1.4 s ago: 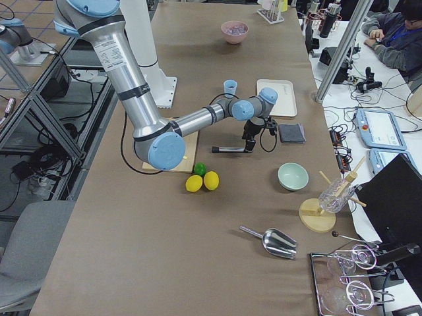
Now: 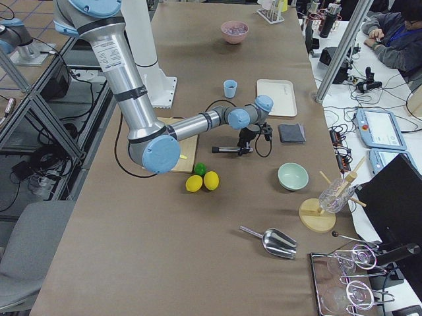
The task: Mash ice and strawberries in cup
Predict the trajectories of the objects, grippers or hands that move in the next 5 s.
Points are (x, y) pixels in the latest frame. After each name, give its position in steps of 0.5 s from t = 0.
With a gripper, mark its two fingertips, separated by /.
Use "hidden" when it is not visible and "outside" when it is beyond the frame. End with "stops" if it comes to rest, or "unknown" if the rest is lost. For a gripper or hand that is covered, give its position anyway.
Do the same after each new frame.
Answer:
steel muddler with black tip: (232, 150) (234, 135) (237, 119) (239, 104) (237, 90) (235, 77) (235, 72) (235, 66) (234, 61) (234, 58) (233, 55)
robot's right gripper: (238, 147)/(239, 155) (239, 146)/(239, 150) (245, 130)/(246, 134) (244, 101)/(246, 104) (240, 83)/(243, 87) (236, 71)/(240, 74) (233, 57)/(237, 59) (234, 55)/(238, 56) (235, 63)/(239, 65) (234, 66)/(238, 68) (234, 49)/(238, 51)

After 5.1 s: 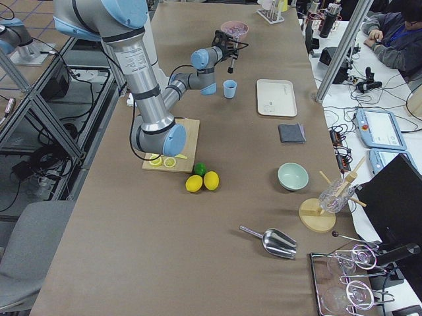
steel muddler with black tip: (233, 55) (234, 60) (234, 66) (233, 74) (232, 84) (231, 102) (230, 122) (228, 142) (229, 149) (231, 154) (232, 158)
robot's right gripper: (234, 49)/(238, 51) (234, 66)/(238, 68) (234, 65)/(238, 67) (235, 59)/(238, 62) (238, 77)/(239, 81) (236, 102)/(236, 106) (237, 127)/(237, 131) (234, 143)/(234, 147) (237, 155)/(237, 159) (238, 158)/(238, 162) (239, 155)/(239, 163)

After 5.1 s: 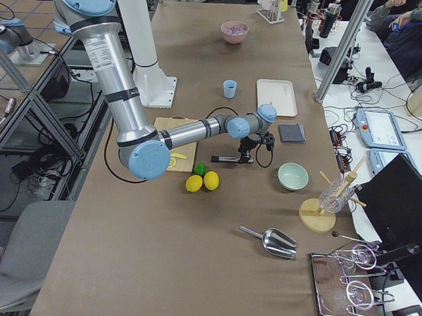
robot's left gripper: outside/(214, 1) outside/(214, 1) outside/(217, 1) outside stops
robot's right gripper: (239, 154)/(239, 163) (245, 145)/(245, 159) (258, 135)/(259, 150) (258, 132)/(260, 149) (242, 160)/(241, 178) (228, 190)/(226, 211) (215, 204)/(213, 228) (217, 206)/(216, 230) (216, 207)/(216, 230) (217, 205)/(217, 229) (218, 204)/(218, 228)

